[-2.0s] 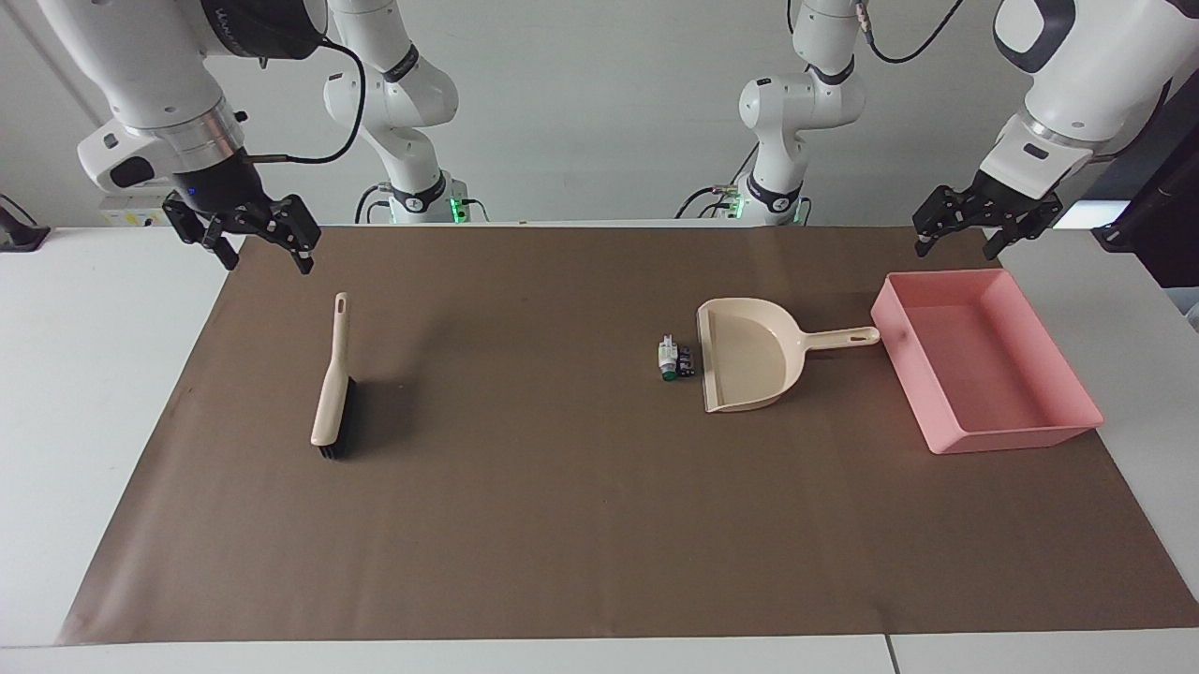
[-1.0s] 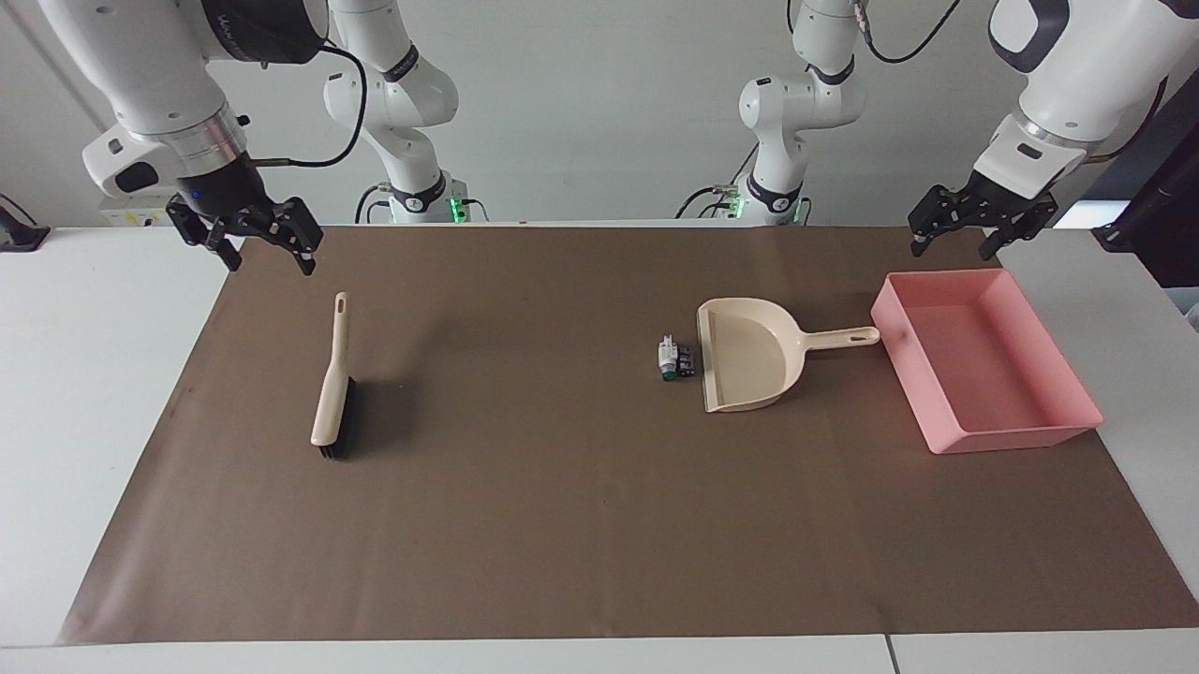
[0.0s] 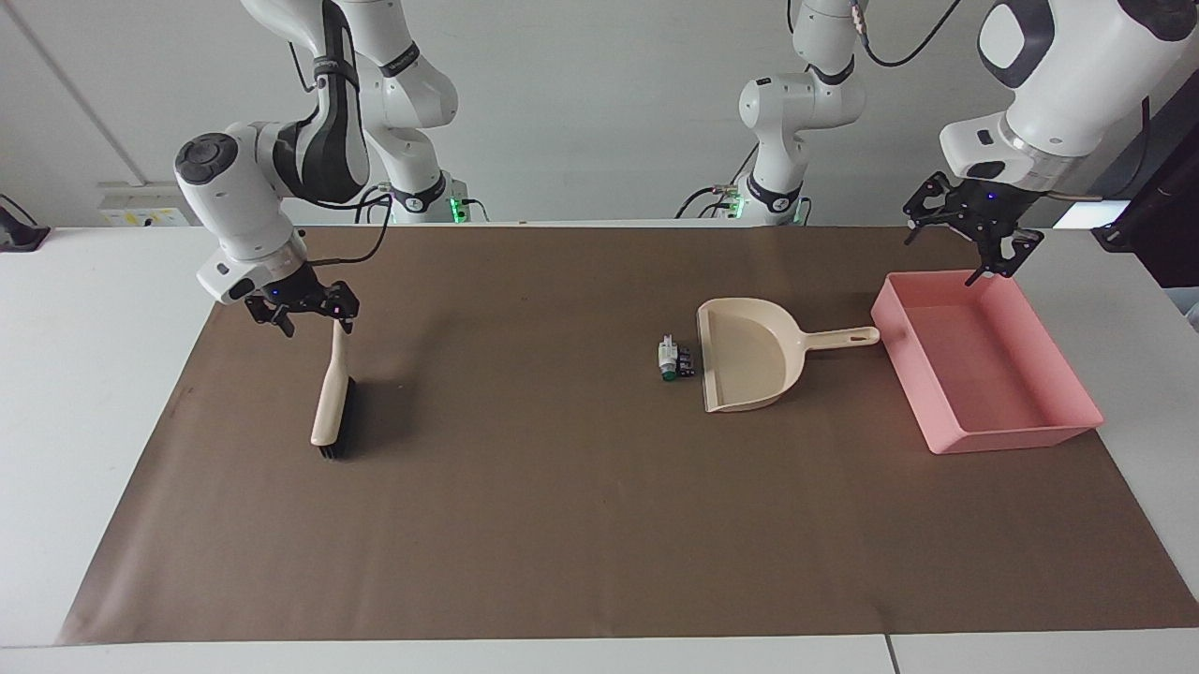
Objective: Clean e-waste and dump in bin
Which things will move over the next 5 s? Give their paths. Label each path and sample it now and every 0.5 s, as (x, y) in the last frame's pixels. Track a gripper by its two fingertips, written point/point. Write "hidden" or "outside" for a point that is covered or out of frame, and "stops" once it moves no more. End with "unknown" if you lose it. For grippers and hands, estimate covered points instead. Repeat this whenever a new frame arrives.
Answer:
beige hand brush with black bristles: (335, 382) (335, 382) (335, 382) (335, 382) (335, 382) (340, 382) (365, 378) (436, 363) (532, 336) (599, 326) (646, 333)
robot's left gripper: (914, 242)/(970, 279) (879, 268)/(910, 312) (846, 306)/(870, 347) (819, 324)/(841, 361) (816, 326)/(835, 361) (813, 328)/(831, 361) (811, 337)/(822, 356) (832, 331)/(841, 345) (835, 327)/(840, 342) (827, 335)/(831, 350) (820, 339)/(824, 353)
robot's right gripper: (293, 334)/(347, 331) (310, 345)/(361, 340) (313, 350)/(362, 345) (316, 350)/(363, 346) (328, 352)/(357, 349) (339, 350)/(353, 349) (352, 345)/(366, 344) (436, 325)/(450, 325) (533, 293)/(547, 293) (590, 285)/(603, 284) (635, 296)/(647, 295)

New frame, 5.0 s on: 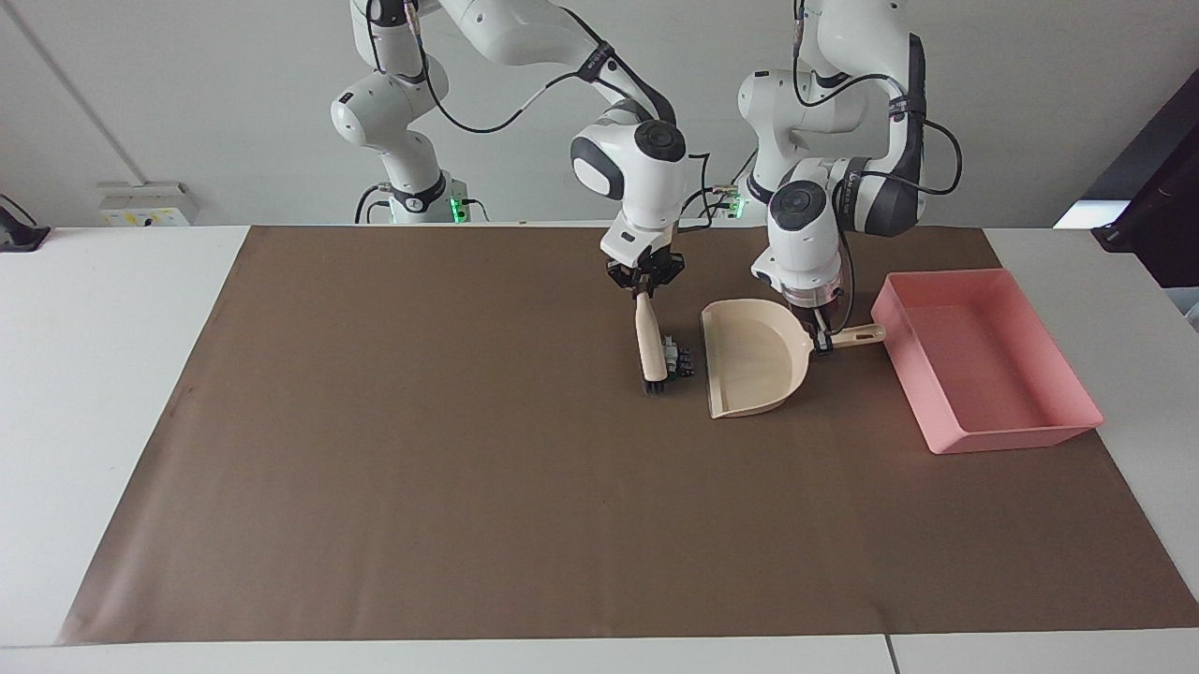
beige hand brush with black bristles: (648, 333) (684, 330) (725, 328) (690, 309) (582, 313) (422, 345) (344, 373) stops
beige dustpan: (766, 354) (763, 354) (761, 356) (758, 357) (780, 351) (837, 337) (953, 314) (1020, 309) (1022, 327) (1028, 331) (1060, 295)
green and white push-button switch: (669, 358) (703, 351) (739, 348) (737, 352) (760, 348) (818, 335) (936, 310) (1001, 305) (997, 323) hidden hidden
small black electronic component: (686, 361) (720, 360) (773, 365) (777, 366) (802, 361) (863, 348) (981, 322) (1045, 314) (1024, 329) (953, 363) (981, 369)
robot's left gripper: (820, 339)/(824, 353) (817, 340)/(820, 354) (814, 344)/(818, 358) (816, 347)/(821, 361) (813, 342)/(817, 356) (893, 323)/(901, 338) (1025, 292)/(1036, 307) (1097, 282)/(1109, 297) (1100, 293)/(1110, 309) (1098, 293)/(1109, 309) (1142, 238)/(1157, 254)
robot's right gripper: (635, 296)/(648, 296) (670, 294)/(683, 292) (713, 289)/(725, 287) (699, 279)/(712, 277) (576, 251)/(591, 251) (414, 300)/(429, 299) (342, 336)/(356, 336) (339, 345)/(352, 344) (335, 344)/(348, 344) (324, 343)/(358, 341) (299, 340)/(357, 335)

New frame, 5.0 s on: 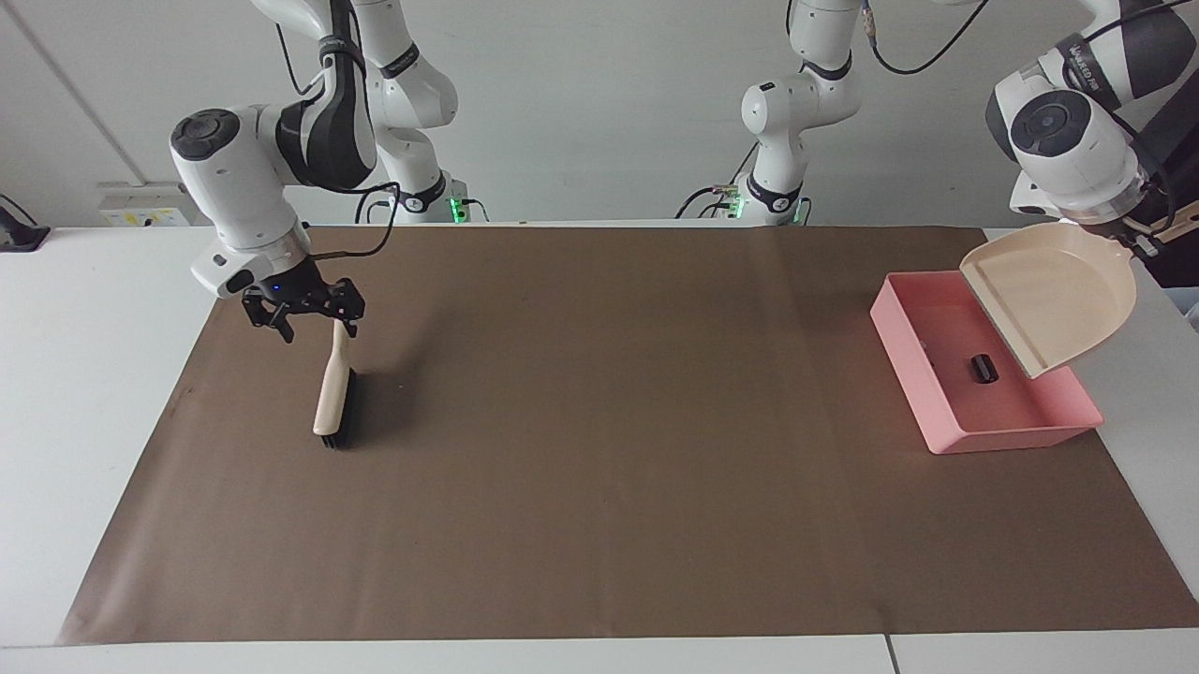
beige dustpan: (1062, 292) (921, 311) (806, 328) (769, 354) (751, 370) stops
robot's left gripper: (1137, 237)/(1152, 253) (991, 276)/(1000, 292) (868, 302)/(873, 317) (823, 343)/(827, 359) (802, 358)/(804, 373) (802, 356)/(805, 375) (835, 308)/(875, 338) (857, 313)/(914, 321) (927, 277)/(986, 276) (945, 229)/(1008, 228) (941, 230)/(1003, 230)
robot's right gripper: (294, 339)/(353, 334) (256, 300)/(322, 303) (222, 228)/(290, 238) (222, 241)/(289, 252) (222, 242)/(290, 251) (223, 243)/(292, 251) stops

